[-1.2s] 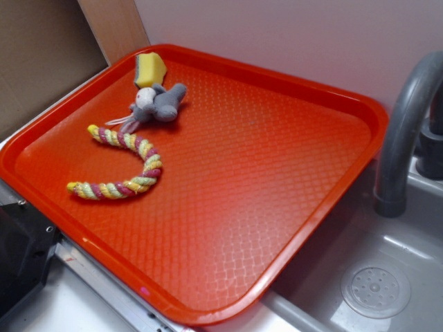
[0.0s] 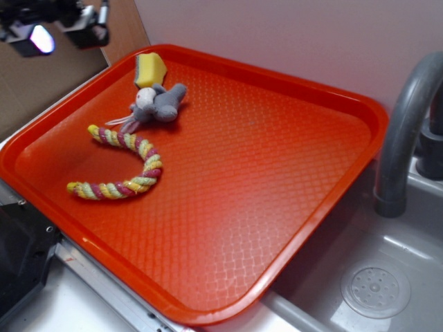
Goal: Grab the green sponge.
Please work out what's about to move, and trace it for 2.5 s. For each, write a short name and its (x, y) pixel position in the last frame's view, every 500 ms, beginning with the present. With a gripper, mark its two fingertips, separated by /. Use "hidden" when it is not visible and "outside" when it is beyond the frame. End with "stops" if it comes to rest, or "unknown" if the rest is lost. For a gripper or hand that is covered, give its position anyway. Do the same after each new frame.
yellow and green sponge: (150, 71) (150, 71) (150, 71) (149, 71) (144, 72) (110, 25)
robot's right gripper: (57, 46)/(101, 40) (100, 42)/(141, 32) (130, 60)/(168, 54) (144, 74)/(179, 69) (143, 68)/(169, 66) (103, 11)/(132, 13)

